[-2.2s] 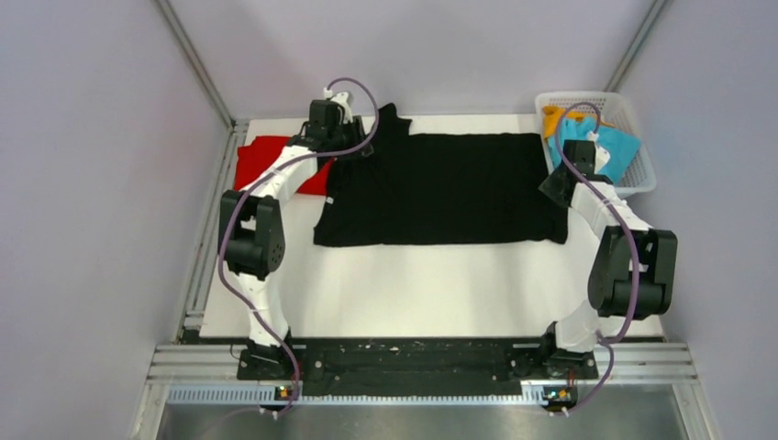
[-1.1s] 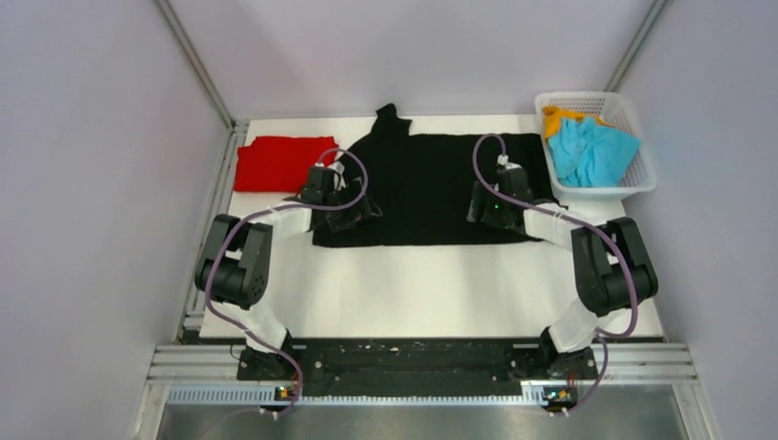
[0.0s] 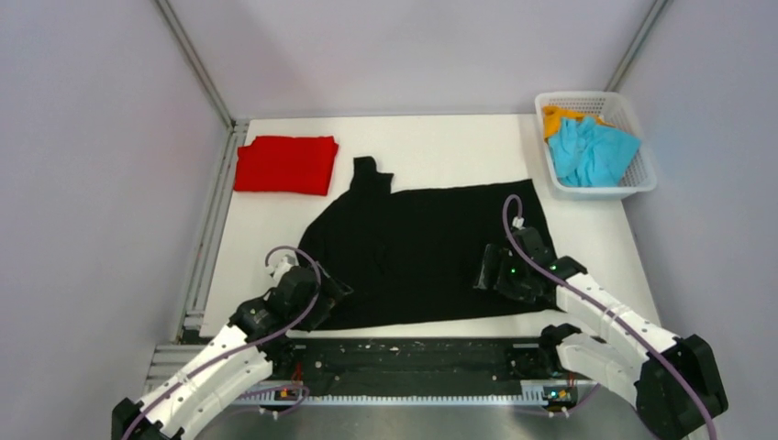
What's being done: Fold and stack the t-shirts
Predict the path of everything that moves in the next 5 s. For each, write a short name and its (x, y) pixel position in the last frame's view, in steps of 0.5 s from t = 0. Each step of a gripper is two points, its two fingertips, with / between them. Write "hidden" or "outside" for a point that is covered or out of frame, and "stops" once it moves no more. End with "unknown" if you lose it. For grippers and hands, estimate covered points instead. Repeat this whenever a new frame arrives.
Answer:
robot's left gripper: (327, 313)/(349, 290) (327, 280)/(355, 262) (316, 274)/(340, 251) (306, 295)/(330, 270) (322, 188)/(353, 174) (354, 154)/(380, 153) (367, 170)/(370, 170) (374, 167)/(374, 167) (375, 174)/(375, 174) (369, 170)/(369, 170) (365, 182)/(365, 182)
robot's right gripper: (476, 284)/(506, 293) (509, 254)/(539, 274) (514, 255)/(541, 278) (519, 258)/(546, 281) (501, 212)/(531, 229) (494, 202)/(526, 217) (495, 209)/(527, 223) (497, 195)/(530, 208) (493, 170)/(523, 181) (495, 174)/(520, 183) (511, 192)/(521, 196)

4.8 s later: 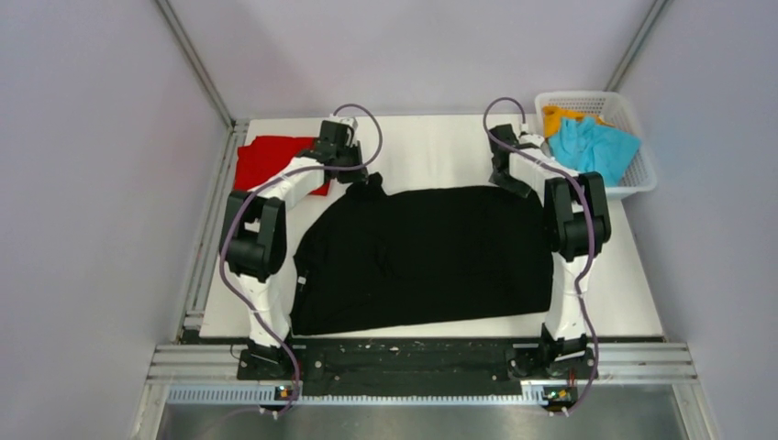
black t-shirt: (429, 258) (429, 259) (431, 261) (433, 272) stops
robot's left gripper: (366, 178)/(366, 178) (365, 181)/(366, 181) (359, 190)/(359, 190) (357, 236)/(357, 236) (356, 277)/(362, 276) (341, 296)/(373, 295) (371, 262)/(403, 258) (338, 291)/(371, 284) (313, 303)/(347, 294) (315, 276)/(348, 263) (331, 264)/(360, 249)
robot's right gripper: (505, 186)/(523, 194) (515, 193)/(515, 193) (516, 189)/(517, 189) (519, 196)/(519, 196) (525, 222)/(528, 223) (530, 229)/(562, 248) (481, 221)/(513, 231) (503, 227)/(533, 243) (541, 228)/(570, 250) (527, 210)/(557, 229) (511, 213)/(538, 231)

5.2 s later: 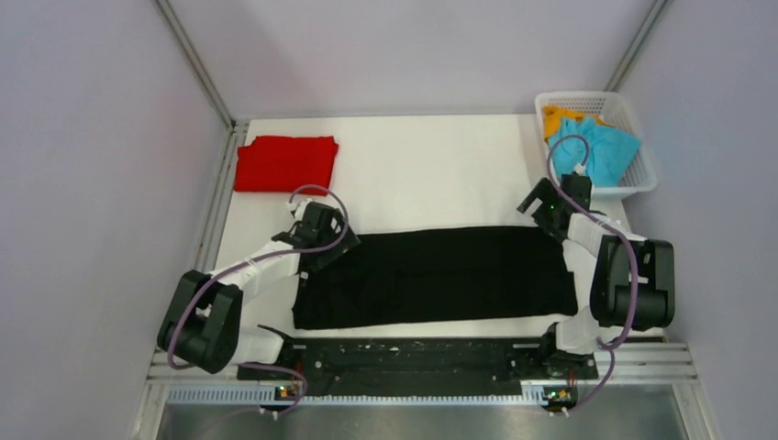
black t-shirt: (436, 275) (450, 258) (460, 237) (451, 232) (437, 235) (425, 237) (425, 238) (434, 234) (445, 230) stops
robot's left gripper: (330, 261)/(356, 243) (361, 214)/(383, 196) (413, 142)/(423, 120) (416, 125)/(418, 103) (412, 121)/(411, 99) (399, 117)/(416, 98) (344, 214)/(369, 199) (344, 246)/(368, 231) (383, 270)/(411, 265) (391, 322)/(414, 326) (408, 336)/(416, 338)
robot's right gripper: (520, 209)/(546, 229) (556, 211)/(581, 237) (478, 236)/(505, 249) (414, 277)/(439, 277) (405, 260)/(430, 260) (430, 218)/(460, 219) (396, 173)/(426, 168) (413, 161)/(443, 161) (434, 159)/(464, 162) (471, 215)/(505, 222) (477, 281)/(506, 288)

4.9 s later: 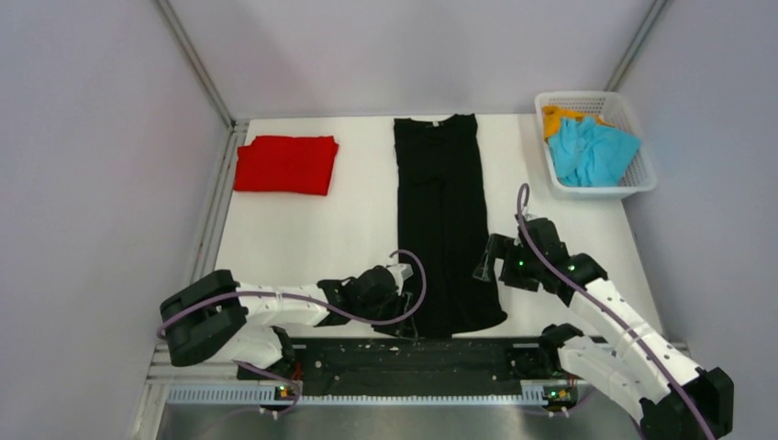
black t-shirt: (445, 230) (445, 230) (444, 227) (442, 214) (442, 198) (441, 188) (441, 185) (441, 185) (441, 185) (441, 185) (443, 198)
robot's left gripper: (406, 335)/(417, 337) (409, 340)/(409, 340) (408, 334)/(408, 334) (413, 285)/(413, 285) (407, 224)/(407, 224) (406, 196)/(406, 196) (391, 185)/(417, 183) (375, 226)/(402, 221) (388, 245)/(405, 241) (400, 243)/(400, 243) (400, 253)/(400, 253)
robot's right gripper: (476, 274)/(506, 281) (490, 315)/(503, 320) (483, 324)/(484, 324) (476, 277)/(476, 277) (474, 219)/(474, 220) (477, 188)/(478, 188) (466, 170)/(482, 180) (473, 207)/(498, 220) (482, 230)/(498, 239) (484, 243)/(489, 245) (489, 254)/(490, 255)

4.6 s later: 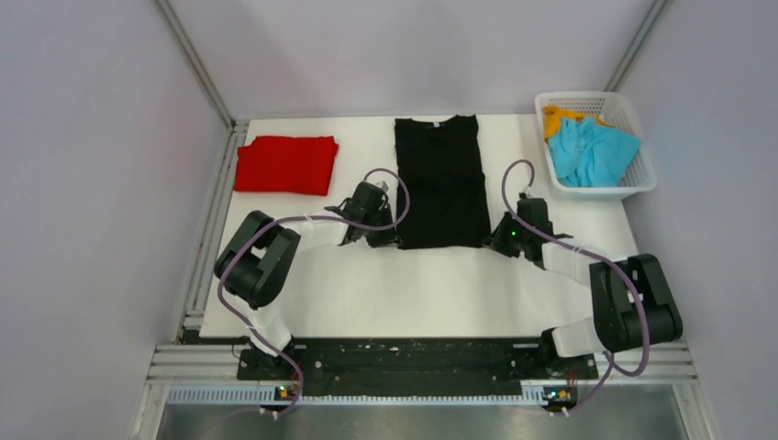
black t-shirt: (441, 185) (444, 203) (441, 206) (438, 199) (438, 193) (438, 189) stops
robot's left gripper: (401, 243)/(401, 243) (400, 263)/(400, 263) (393, 286)/(393, 286) (389, 214)/(389, 214) (391, 160)/(391, 160) (391, 143)/(391, 143) (387, 150)/(392, 148) (369, 166)/(392, 154) (384, 180)/(408, 168) (391, 179)/(413, 169) (411, 177)/(411, 177)
robot's right gripper: (485, 243)/(487, 244) (490, 264)/(490, 264) (488, 286)/(489, 286) (492, 223)/(492, 223) (498, 171)/(498, 171) (491, 149)/(492, 149) (478, 151)/(481, 153) (468, 144)/(492, 156) (442, 176)/(458, 186) (444, 185)/(461, 195) (460, 180)/(478, 186)

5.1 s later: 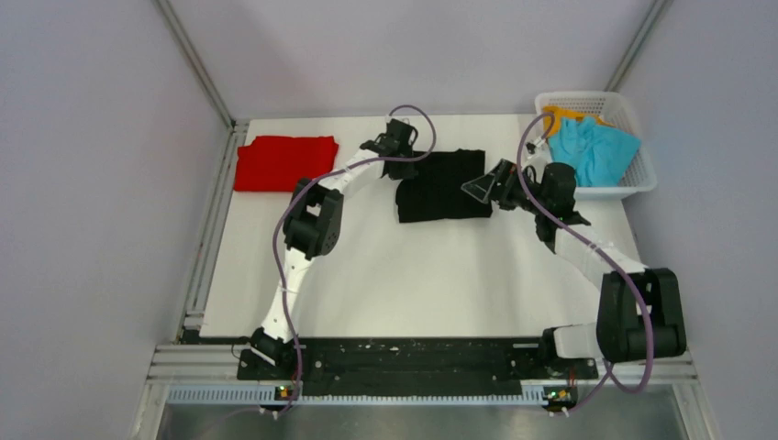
black t-shirt: (444, 186) (399, 187) (364, 175) (330, 163) (319, 154) (311, 148) (299, 147) (288, 154) (281, 154) stops
robot's left gripper: (411, 178)/(411, 178) (358, 171)/(358, 171) (321, 142)/(321, 142) (307, 122)/(308, 122) (300, 107)/(300, 107) (295, 101)/(295, 102) (271, 108)/(271, 108) (271, 125)/(273, 126) (240, 109)/(271, 114) (311, 132)/(342, 125) (312, 236)/(343, 228)
robot's right gripper: (463, 185)/(482, 190) (484, 190)/(511, 195) (485, 197)/(513, 203) (488, 200)/(517, 208) (496, 201)/(526, 212) (498, 201)/(528, 212) (499, 203)/(529, 214) (500, 206)/(530, 218) (499, 204)/(530, 216) (505, 206)/(535, 220) (518, 219)/(549, 234)

